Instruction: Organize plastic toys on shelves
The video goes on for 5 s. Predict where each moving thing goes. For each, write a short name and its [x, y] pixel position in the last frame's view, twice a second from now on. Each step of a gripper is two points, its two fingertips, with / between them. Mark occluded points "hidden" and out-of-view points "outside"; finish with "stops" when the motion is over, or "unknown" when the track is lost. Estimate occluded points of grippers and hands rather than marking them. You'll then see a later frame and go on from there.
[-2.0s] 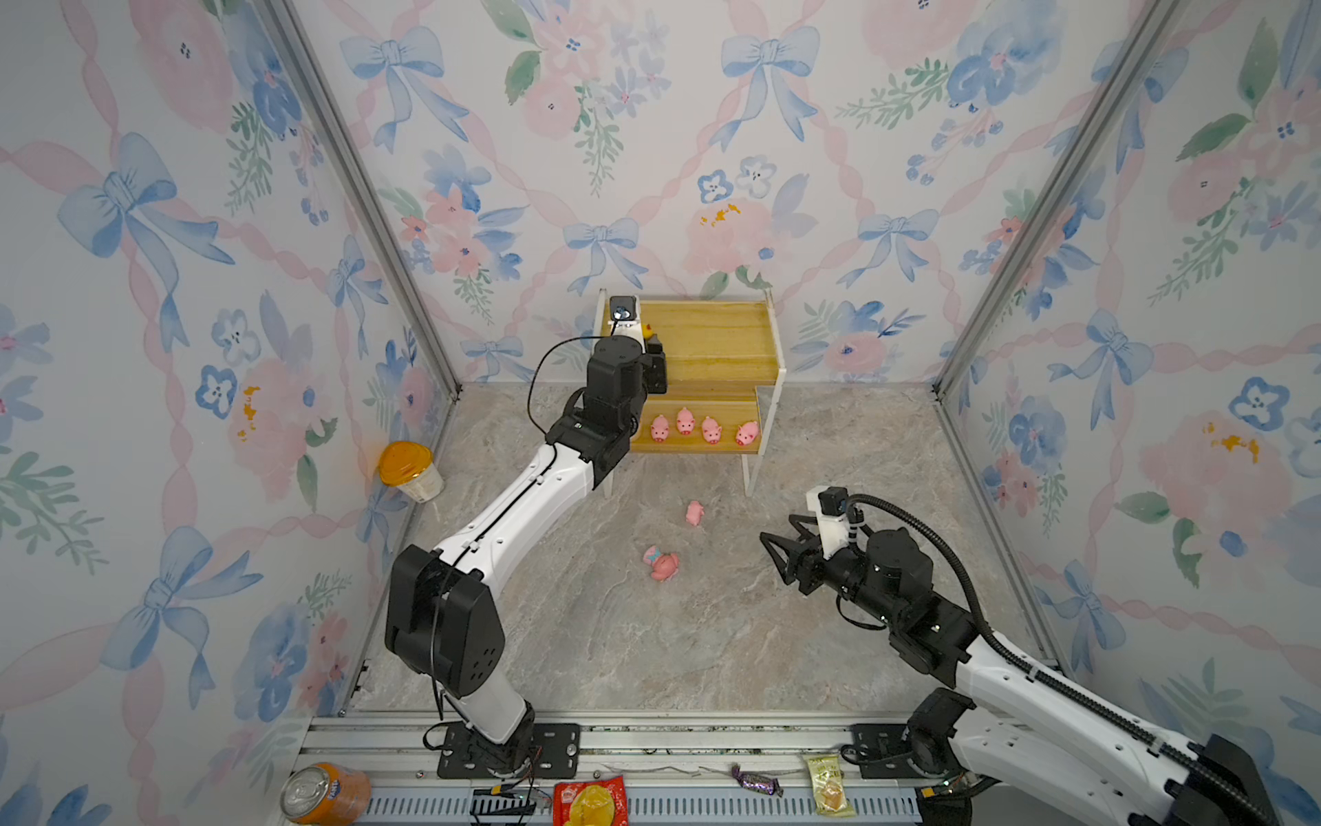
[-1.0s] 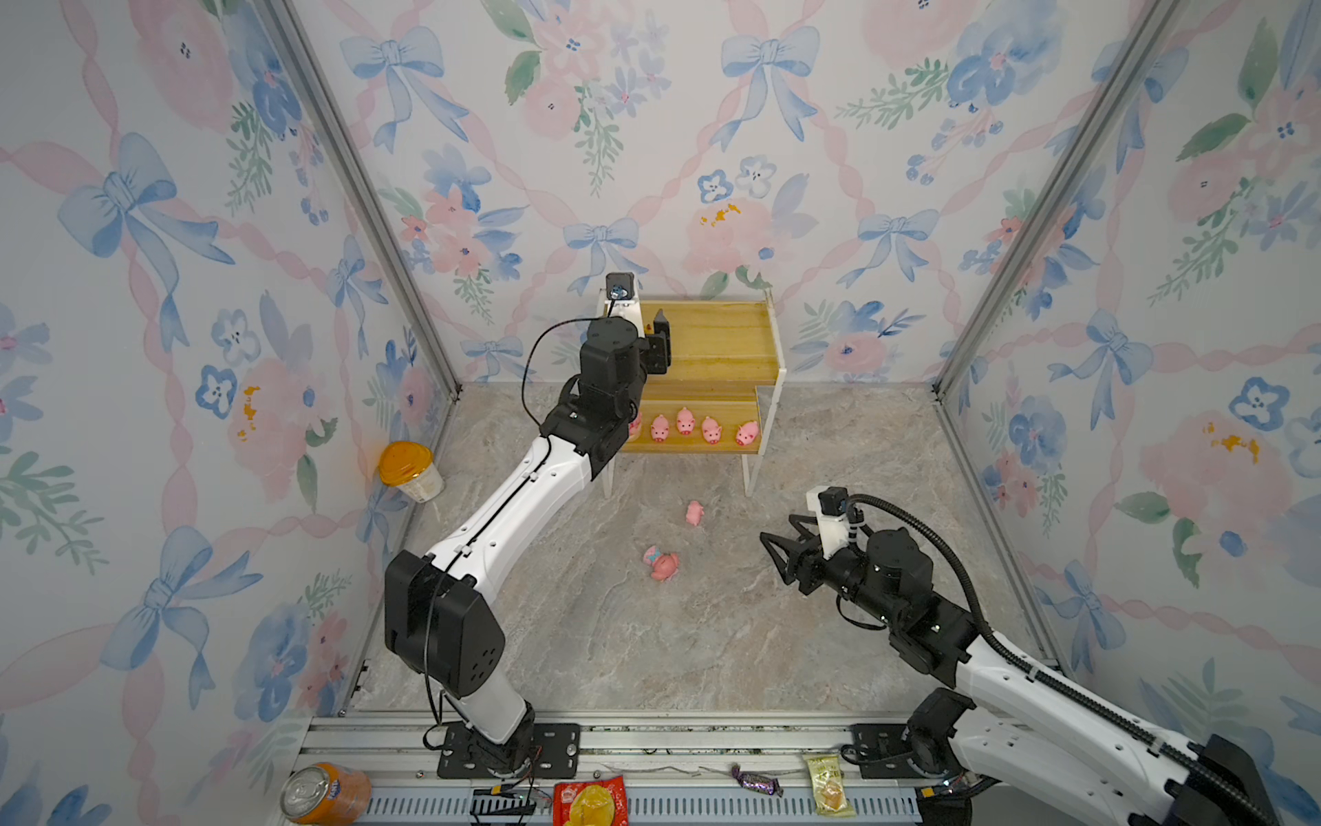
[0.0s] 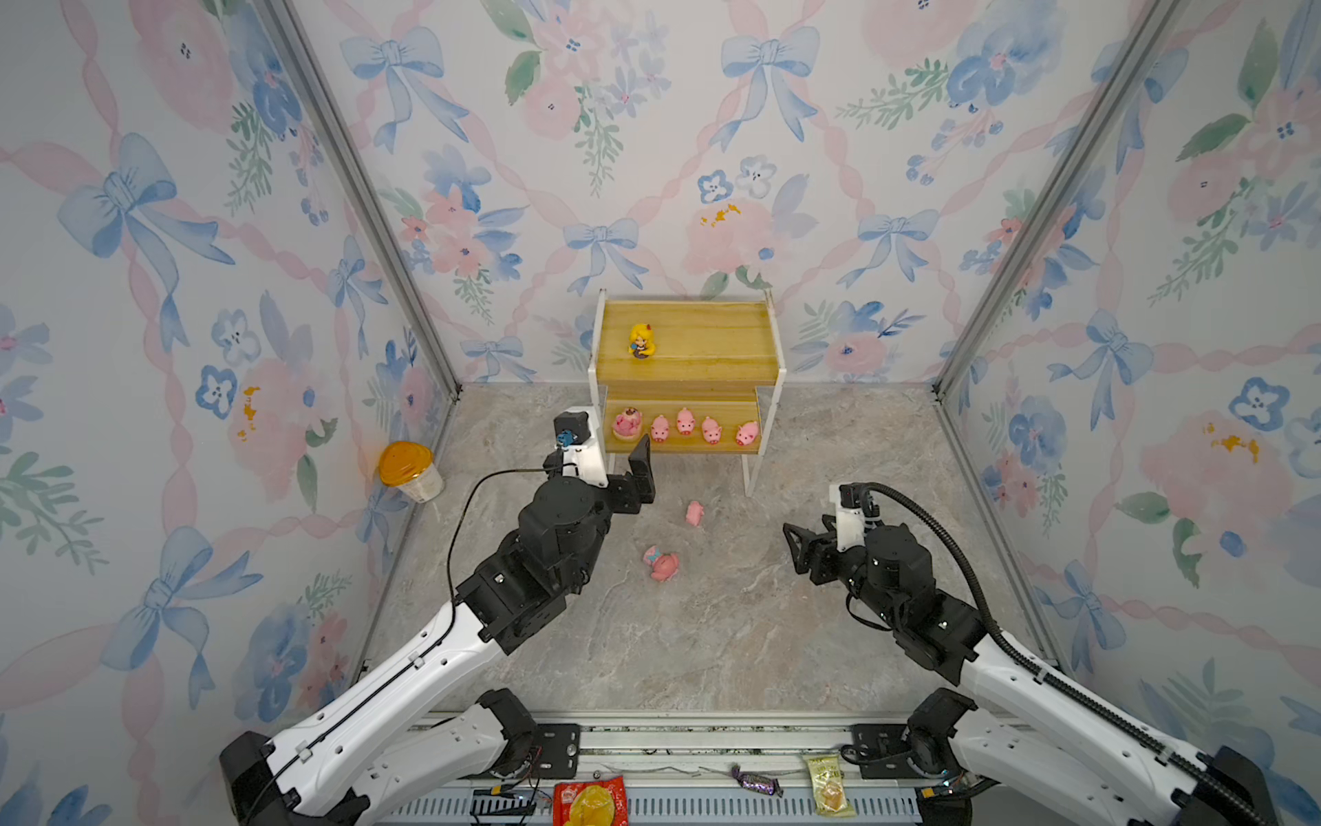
robot's left gripper: [591, 437]/[647, 438] [638, 560]/[683, 563] [613, 552]/[657, 544] [613, 545]/[652, 538] [616, 541]/[654, 535] [613, 539]/[651, 534] [611, 541]/[649, 535] [608, 538]/[646, 533] [604, 532]/[642, 525] [590, 543]/[628, 535] [587, 542]/[625, 534]
robot's right gripper: [786, 526]/[823, 518] [793, 532]/[830, 530] [728, 563]/[758, 545] [679, 590]/[705, 563] [656, 588]/[681, 558] [647, 581]/[672, 552] [650, 575]/[667, 553] [662, 577]/[679, 556] [695, 578]/[711, 556] [726, 603]/[743, 581] [726, 596]/[744, 576]

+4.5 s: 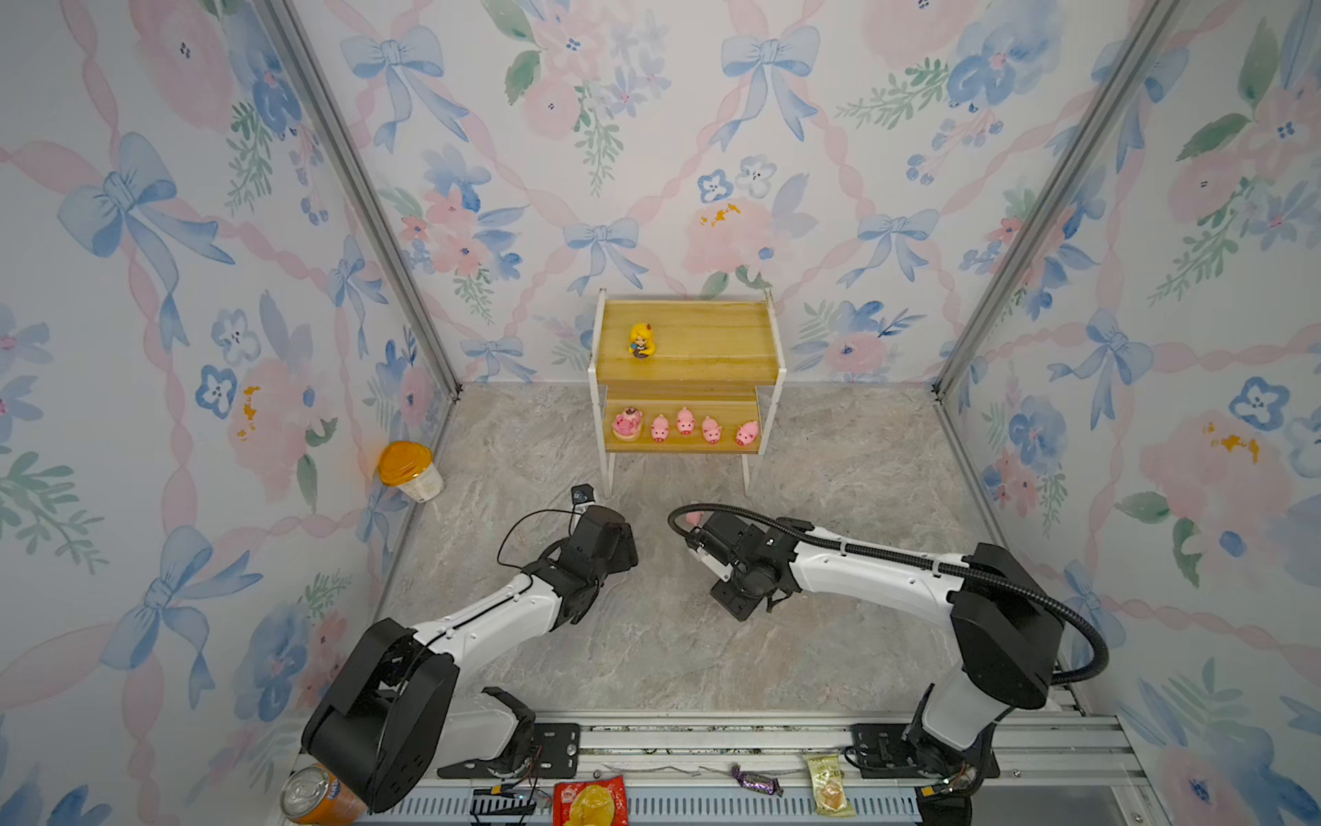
robot's left gripper: [590, 543]/[628, 535] [587, 542]/[625, 534] [586, 540]/[625, 532] [584, 538]/[625, 529] [583, 537]/[623, 528] [601, 555]/[639, 554] [643, 572]/[678, 596] [675, 553]/[708, 588] [680, 528]/[713, 564] [692, 526]/[720, 558] [697, 529]/[716, 550]
robot's right gripper: [726, 603]/[743, 581] [726, 596]/[744, 576] [723, 596]/[742, 575] [715, 600]/[740, 572] [704, 597]/[732, 567] [696, 585]/[732, 552] [698, 561]/[735, 534] [689, 546]/[727, 521] stops

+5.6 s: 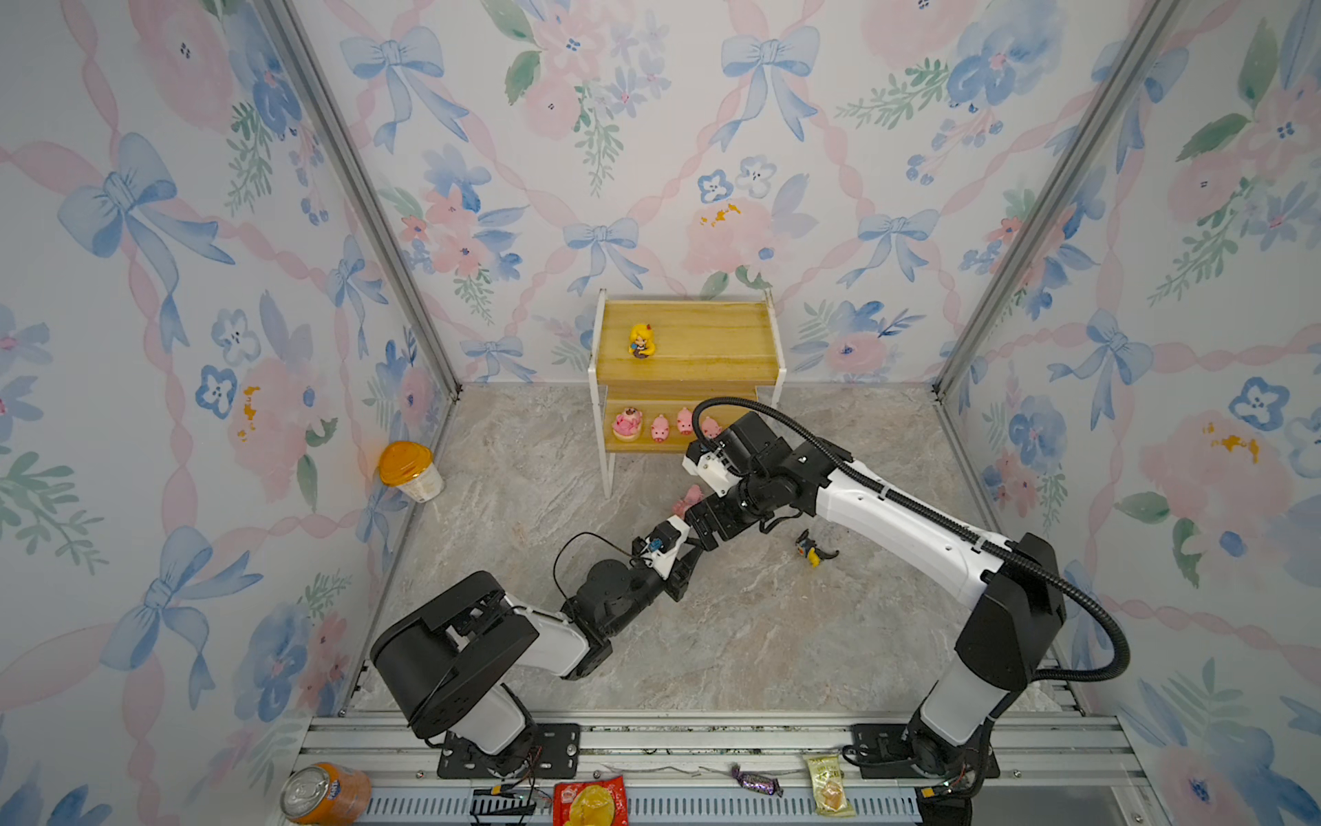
pink-haired figurine: [683, 514] [677, 512] hidden hidden hidden hidden hidden hidden [698, 479] [722, 416] [751, 324]
robot's left gripper: [693, 526]/[709, 542] [656, 509]/[691, 524] [671, 489]/[704, 502] [653, 503]/[686, 515] [656, 504]/[690, 515] [657, 501]/[690, 513] [663, 505]/[682, 512] [675, 507]/[695, 515] [693, 466]/[716, 471] [724, 392]/[751, 395] [737, 310]/[763, 309]
robot's right gripper: [685, 536]/[722, 513] [720, 531]/[761, 515] [736, 538]/[777, 520] [740, 539]/[781, 520] [742, 543]/[784, 523] [742, 544]/[784, 522] [741, 544]/[782, 522] [749, 542]/[792, 521] [764, 530]/[809, 512] stops

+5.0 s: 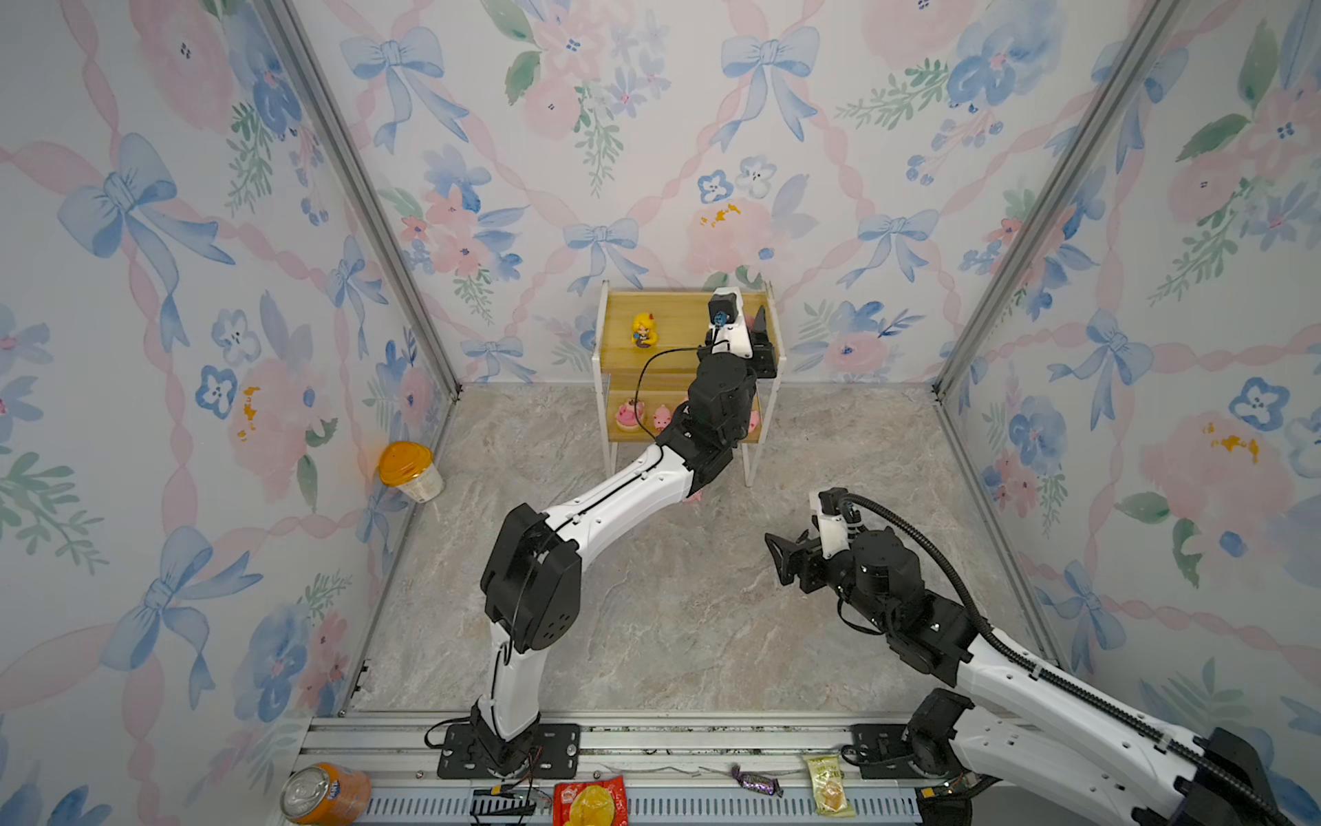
robot's left gripper: [737, 310]/[763, 309] [752, 299]/[777, 298] [746, 302]/[770, 300] [738, 304]/[763, 301] [740, 308]/[764, 306] [738, 311]/[765, 309] [736, 307]/[768, 305] [732, 300]/[767, 297] [716, 293]/[767, 288] [655, 328]/[712, 322] [632, 422]/[683, 420]
robot's right gripper: [766, 536]/[811, 519] [768, 535]/[813, 518] [766, 538]/[810, 520] [765, 539]/[809, 521] [764, 539]/[807, 520] [765, 538]/[808, 520] [765, 539]/[807, 520] [765, 539]/[807, 520] [763, 540]/[808, 519] [763, 453]/[818, 438] [741, 347]/[797, 335]

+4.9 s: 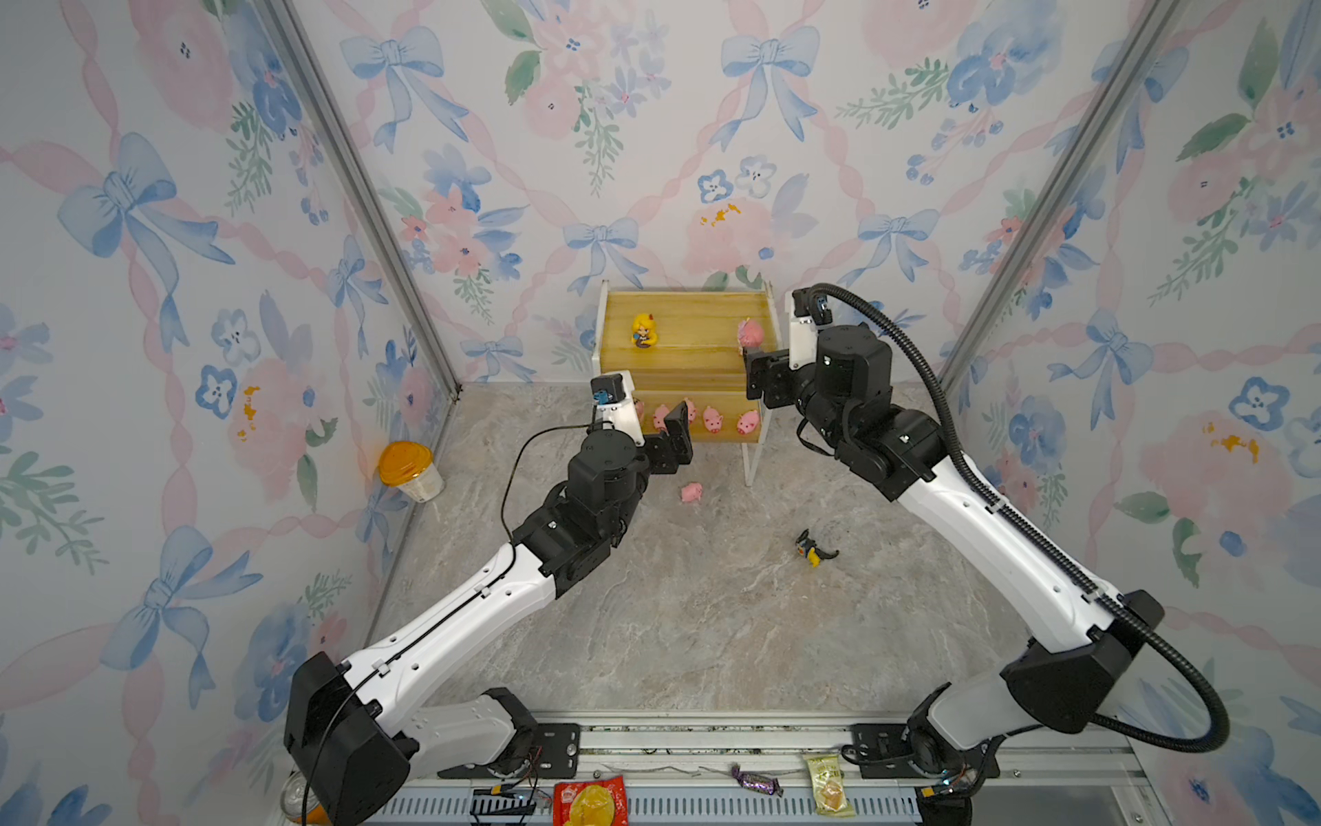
robot's left gripper: [633, 409]/[685, 406] [634, 442]/[684, 442] [634, 439]/[684, 438] [636, 438]/[685, 438] [635, 437]/[684, 436] [636, 434]/[684, 433] [635, 434]/[684, 433] [632, 439]/[681, 437] [650, 488]/[698, 493] [645, 507]/[690, 509] [639, 520]/[683, 522]
robot's right gripper: [746, 349]/[804, 338] [725, 357]/[776, 340] [727, 341]/[767, 329] [737, 326]/[760, 317] [745, 325]/[764, 314] [759, 322]/[776, 307] [755, 315]/[768, 299] [753, 312]/[775, 284] [798, 362]/[838, 340] [791, 518]/[825, 510] [795, 547]/[824, 540]

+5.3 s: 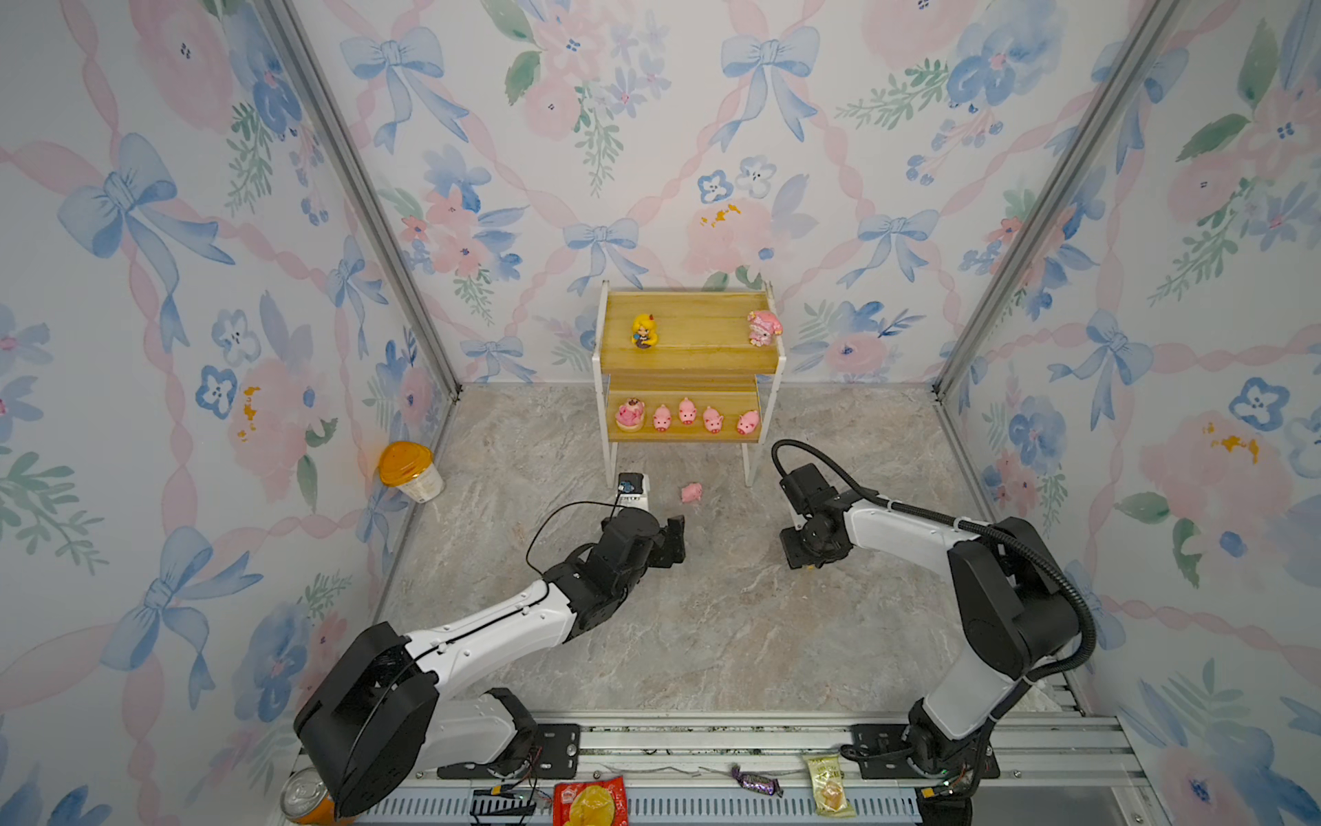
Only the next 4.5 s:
black and yellow figurine: hidden [811, 551] [807, 513] [798, 441] [754, 355] [696, 336] [675, 337] stops
robot's left gripper: [638, 518]/[682, 520] [637, 513]/[681, 513] [640, 511]/[684, 512] [645, 504]/[688, 506] [644, 497]/[687, 501] [638, 491]/[681, 494] [632, 492]/[675, 495] stops
robot's right gripper: [791, 555]/[817, 549] [792, 545]/[808, 542] [793, 503]/[809, 500] [787, 444]/[800, 437] [730, 322]/[741, 315] [682, 323]/[693, 315] [660, 332]/[672, 322] [652, 330]/[664, 321] [656, 327]/[669, 317] [654, 324]/[671, 312]

